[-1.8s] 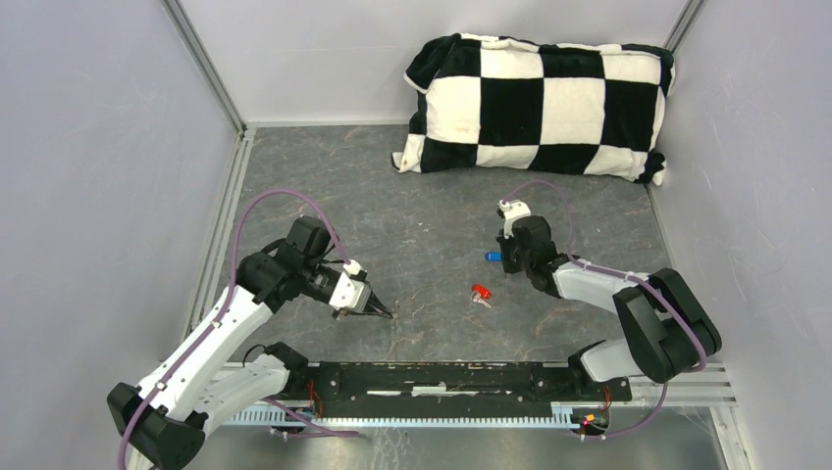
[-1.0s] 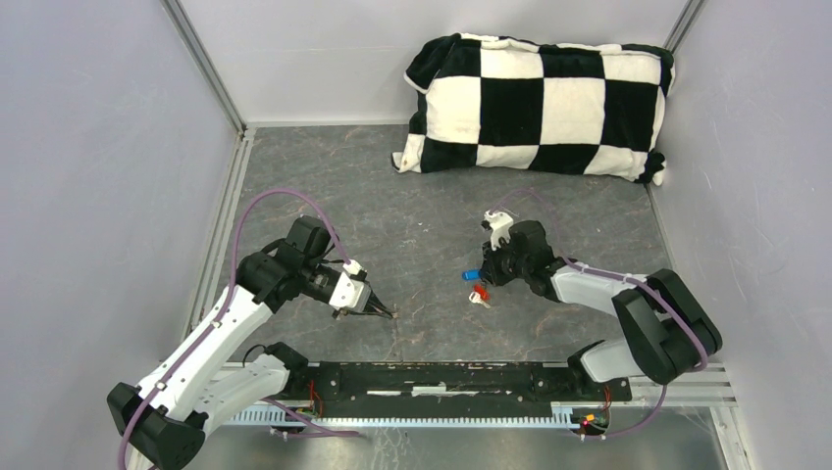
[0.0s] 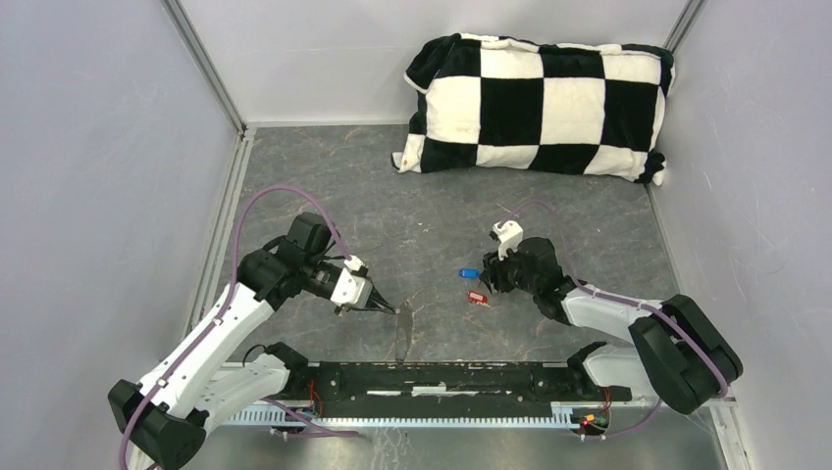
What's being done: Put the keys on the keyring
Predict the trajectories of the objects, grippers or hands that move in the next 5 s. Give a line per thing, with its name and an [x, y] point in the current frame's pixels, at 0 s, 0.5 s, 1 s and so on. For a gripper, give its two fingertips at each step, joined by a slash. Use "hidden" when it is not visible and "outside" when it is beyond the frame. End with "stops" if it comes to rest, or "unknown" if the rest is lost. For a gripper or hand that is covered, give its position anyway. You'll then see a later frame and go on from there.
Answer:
robot's right gripper: [479, 276]/[493, 267] [478, 277]/[485, 271] [478, 271]/[478, 271] [479, 271]/[479, 271] [480, 266]/[480, 266] [482, 266]/[485, 264] [479, 262]/[497, 251] [480, 275]/[493, 265] [486, 268]/[489, 266] [485, 265]/[485, 265] [466, 264]/[466, 264]

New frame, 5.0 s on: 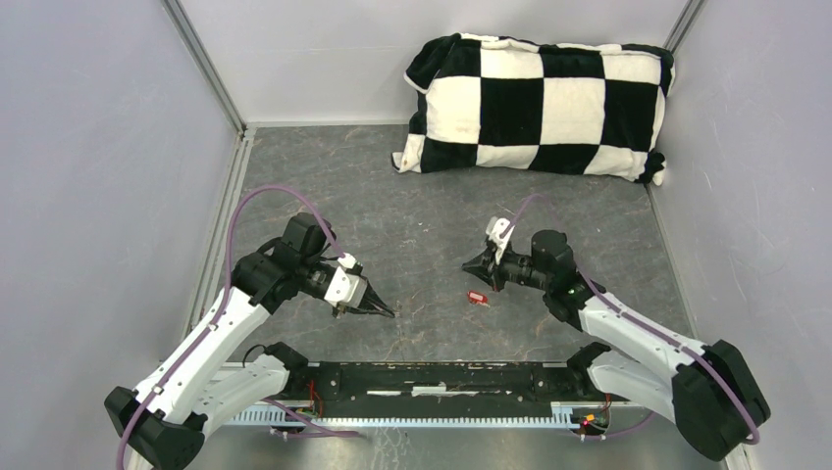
key with blue tag: hidden [426, 297] [414, 314] [412, 321] [409, 325] [406, 327] [410, 335] [413, 351] [413, 336] [413, 320] [413, 309]
robot's right gripper: [462, 267]/[462, 267] [432, 293]/[432, 293] [416, 310]/[416, 310] [415, 323]/[415, 323] [413, 321]/[413, 321] [410, 322]/[410, 322] [409, 322]/[409, 322] [412, 313]/[412, 313] [448, 322]/[456, 287] [430, 301]/[445, 268] [428, 293]/[444, 270]

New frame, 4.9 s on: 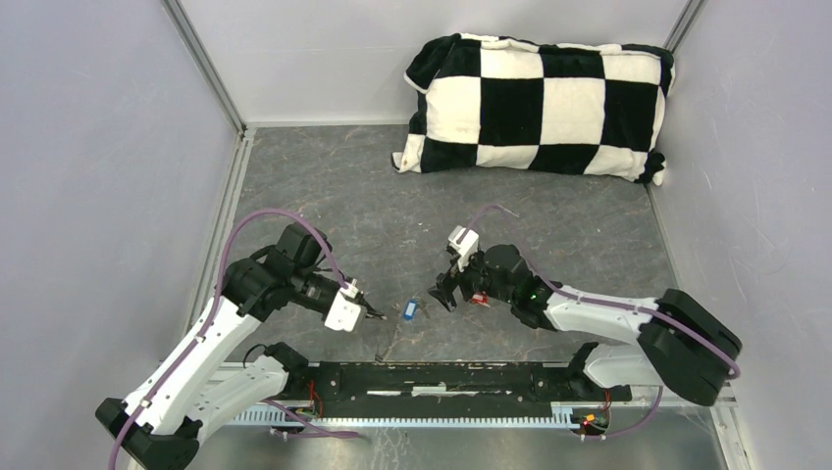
robot's right gripper: [429, 291]/[449, 265] [422, 302]/[430, 285] [417, 297]/[421, 288] [415, 302]/[419, 292] [415, 300]/[415, 300] [416, 301]/[416, 301] [417, 307]/[419, 302] [418, 303]/[418, 303] [424, 303]/[424, 303] [420, 316]/[420, 316] [410, 309]/[410, 309]

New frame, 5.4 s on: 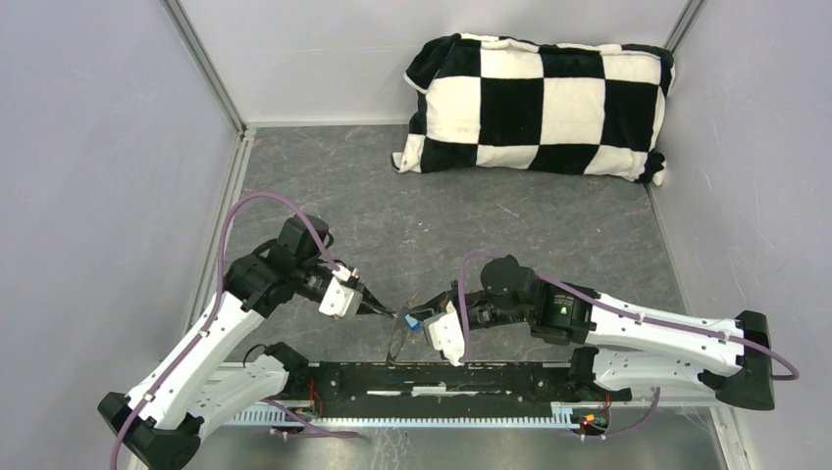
robot's right gripper: [410, 314]/[410, 314] [406, 317]/[406, 317] [405, 321]/[405, 321] [403, 320]/[403, 320] [407, 318]/[407, 318] [403, 321]/[403, 321] [397, 321]/[397, 321] [395, 323]/[395, 323] [393, 335]/[393, 335] [404, 327]/[404, 327] [408, 321]/[408, 321]

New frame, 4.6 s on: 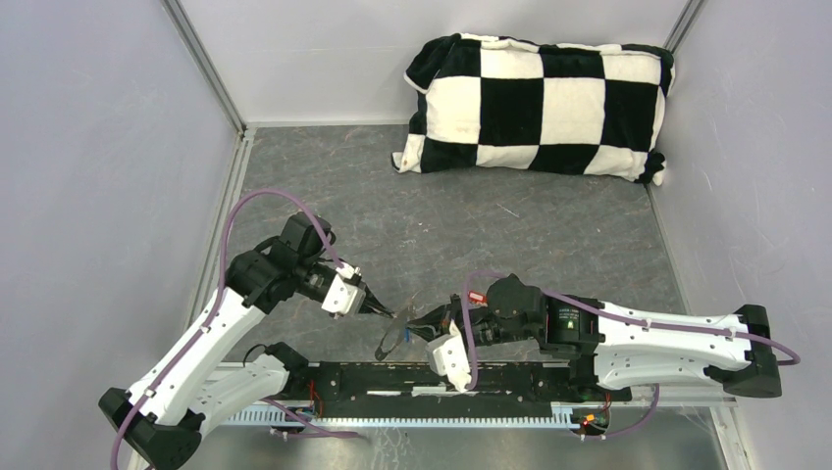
key with blue tag: [408, 335] [405, 318] [403, 316] hidden hidden hidden [394, 309] [391, 310] hidden [403, 321] [406, 318]

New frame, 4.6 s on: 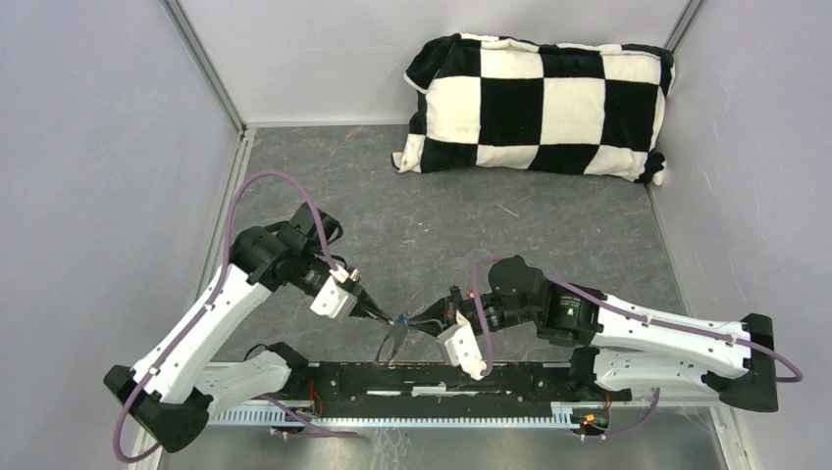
large metal keyring: [393, 339] [398, 336] [404, 333] [404, 328] stops
robot's left gripper: [391, 322]/[391, 322] [398, 323]/[398, 323] [400, 320]/[400, 320] [397, 307]/[397, 307] [401, 298]/[401, 298] stops
robot's right gripper: [409, 323]/[409, 323] [415, 320]/[415, 320] [415, 321]/[415, 321] [417, 303]/[417, 303] [415, 303]/[415, 303] [410, 298]/[410, 298] stops

